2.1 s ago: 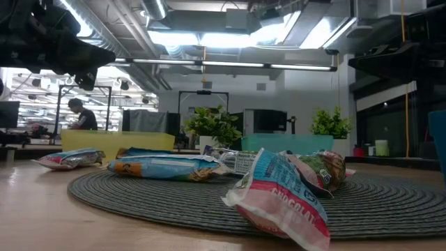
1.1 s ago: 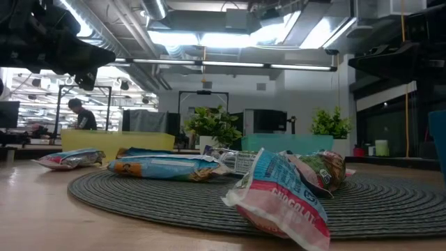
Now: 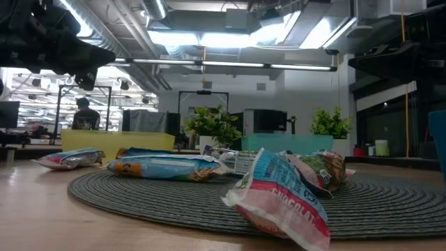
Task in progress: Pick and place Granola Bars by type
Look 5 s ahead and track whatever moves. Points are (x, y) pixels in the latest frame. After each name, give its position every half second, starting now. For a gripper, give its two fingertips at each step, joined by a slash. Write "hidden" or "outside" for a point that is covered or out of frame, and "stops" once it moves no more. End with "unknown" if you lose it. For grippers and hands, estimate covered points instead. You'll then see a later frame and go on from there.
robot's left gripper: (115, 59)/(114, 58) (115, 59)/(114, 58) (115, 59)/(114, 58) (115, 59)/(114, 58) (115, 56)/(115, 56) (116, 57)/(115, 57) (121, 62)/(121, 61) (124, 66)/(123, 66) (128, 61)/(126, 56) (109, 104)/(107, 98) (98, 134)/(98, 131)

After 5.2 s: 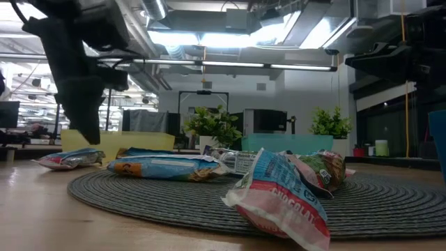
pink, blue and silver granola bar: (70, 160) (66, 160) (70, 159) (82, 158) (128, 121) (153, 108) (154, 97) (150, 86) (141, 98) (139, 114) hidden
robot's left gripper: (93, 144)/(95, 145) (88, 159)/(90, 160) (89, 160)/(92, 159) (93, 158)/(94, 158) (139, 112)/(139, 111) (156, 94)/(156, 94) (158, 77)/(158, 77) (149, 70)/(149, 71) (138, 85)/(139, 85) (140, 119)/(141, 119) (139, 139)/(139, 139)

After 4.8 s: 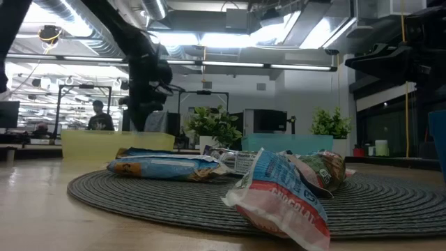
robot's left gripper: (139, 133)/(139, 133) (138, 141)/(140, 141) (141, 128)/(143, 129) (155, 88)/(158, 87) (160, 68)/(162, 66) (136, 99)/(138, 100) (138, 125)/(141, 126) (137, 128)/(143, 129) (134, 157)/(139, 164) (136, 162)/(139, 167) (138, 161)/(138, 162)

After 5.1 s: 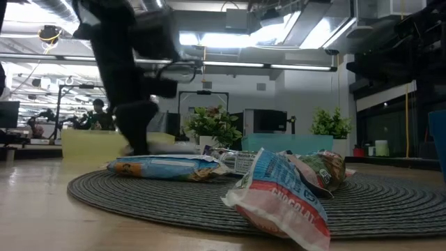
blue and orange granola bar: (160, 149) (192, 84) (192, 62) (192, 62) (196, 59) (203, 52) (219, 24) (216, 1) (219, 3) stops
robot's left gripper: (143, 154)/(143, 155) (178, 87)/(178, 87) (177, 71)/(178, 71) (178, 71)/(178, 71) (179, 71)/(180, 70) (190, 61)/(191, 60) (209, 39)/(210, 38) outside (212, 11)/(212, 11) (212, 13)/(213, 12) (220, 11)/(220, 10)
robot's right gripper: (353, 63)/(345, 68) (353, 63)/(345, 69) (353, 62)/(345, 68) (357, 57)/(348, 65) (360, 44)/(350, 55) (356, 31)/(337, 54) (319, 5)/(304, 32) outside/(248, 13) outside outside outside

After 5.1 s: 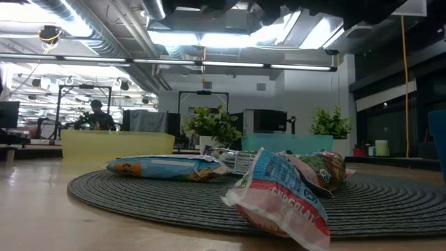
robot's left gripper: (221, 9)/(221, 8) (223, 4)/(224, 3) outside outside outside outside outside stops

